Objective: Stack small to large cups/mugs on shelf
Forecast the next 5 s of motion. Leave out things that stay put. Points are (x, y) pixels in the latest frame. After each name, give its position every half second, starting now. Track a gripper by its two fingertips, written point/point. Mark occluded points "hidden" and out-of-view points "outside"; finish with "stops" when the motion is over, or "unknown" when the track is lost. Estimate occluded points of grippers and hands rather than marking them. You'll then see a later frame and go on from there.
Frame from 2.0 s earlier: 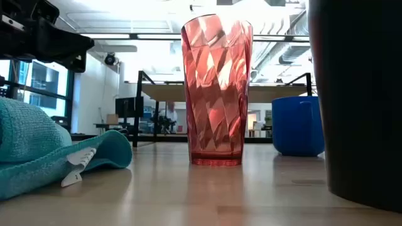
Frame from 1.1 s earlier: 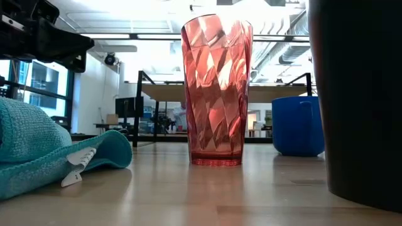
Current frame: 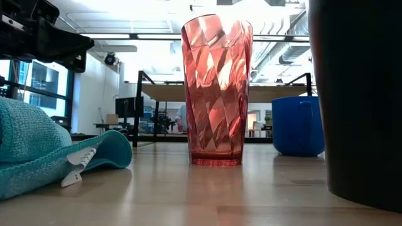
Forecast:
robot's left gripper: (93, 43)/(90, 41) (95, 44)/(93, 42) (103, 36)/(102, 33) (100, 24)/(99, 21) (95, 22)/(93, 18) (91, 41)/(90, 38) (93, 43)/(91, 40) (90, 26)/(88, 22) (96, 31)/(94, 27) (95, 43)/(94, 40) (94, 46)/(92, 43)
robot's right gripper: (326, 51)/(317, 58) (326, 51)/(317, 58) (326, 51)/(317, 58) (325, 21)/(318, 36) (322, 31)/(318, 47) (324, 47)/(319, 61) (323, 47)/(318, 61) (325, 13)/(317, 29) outside outside (232, 28)/(234, 41)

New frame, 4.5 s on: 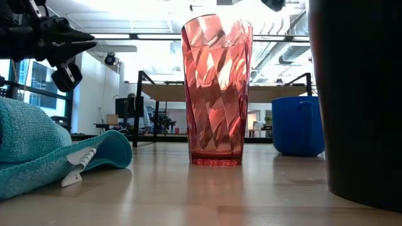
red translucent faceted tumbler: (217, 88) (217, 88) (217, 88) (217, 88) (217, 88) (216, 87) (215, 87) (214, 82) (219, 60) (223, 38) (221, 18)
robot's right gripper: outside (232, 28)/(234, 41) (221, 18)/(224, 34) (217, 30)/(222, 43) (221, 46)/(227, 58) (220, 51)/(225, 61) (217, 60)/(223, 70) (219, 66)/(220, 67) (221, 47)/(221, 47) (235, 30)/(235, 30) (232, 6)/(232, 6)

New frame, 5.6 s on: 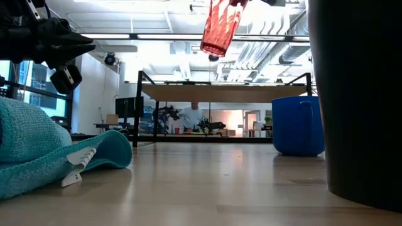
red translucent faceted tumbler: (224, 19) (207, 21) (191, 36) (190, 49) (189, 51) (187, 56) (187, 56) stops
robot's right gripper: (234, 7)/(234, 7) (222, 12)/(222, 12) (200, 27)/(200, 27) (203, 42)/(203, 42) (200, 47)/(200, 47) (199, 48)/(199, 48) (199, 49)/(199, 49) (199, 49)/(199, 49) (199, 49)/(199, 49) (197, 48)/(197, 48) (195, 48)/(195, 49)

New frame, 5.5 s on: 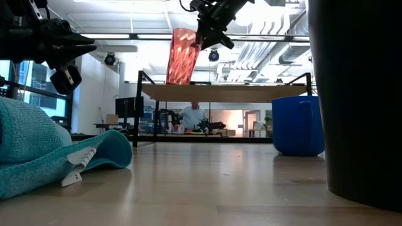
robot's right gripper: (193, 46)/(196, 50) (191, 45)/(194, 48) (189, 43)/(194, 48) (187, 40)/(192, 46) (190, 27)/(195, 34) (236, 12)/(239, 19) outside outside outside outside outside/(348, 15)

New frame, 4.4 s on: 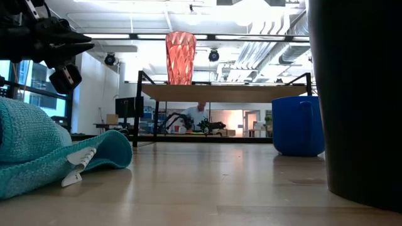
black tumbler: (367, 97) (367, 97) (366, 97) (364, 97) (342, 80) (306, 52) (271, 24) (263, 26) (256, 29) (243, 37) (228, 48)
robot's left gripper: (93, 45)/(91, 41) (93, 45)/(91, 41) (93, 45)/(91, 42) (94, 54)/(93, 50) (94, 55)/(93, 51) (94, 55)/(93, 51) (94, 55)/(93, 51) (94, 55)/(93, 51) (94, 55)/(93, 51) (96, 56)/(94, 52) (97, 57)/(96, 53)
robot's right gripper: outside outside/(343, 11) outside/(345, 28) (338, 19)/(327, 39) (335, 38)/(335, 38) (296, 19)/(296, 19) (263, 4)/(263, 4) (253, 6)/(253, 6) (252, 17)/(252, 17) (244, 27)/(244, 27) (231, 37)/(231, 37)

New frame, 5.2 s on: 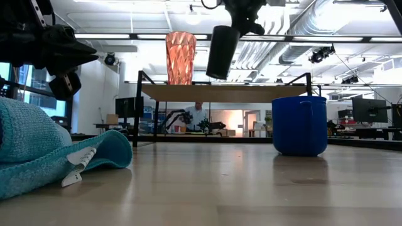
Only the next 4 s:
black tumbler: (222, 52) (221, 59) (220, 62) (219, 64) (220, 64) (222, 64) (225, 62) stops
robot's right gripper: (230, 44)/(230, 44) (229, 50)/(229, 50) (227, 56)/(227, 56) (228, 58)/(228, 58) (229, 58)/(229, 58) (230, 58)/(230, 58) (231, 51)/(231, 51) (233, 54)/(233, 54) (232, 57)/(232, 57)

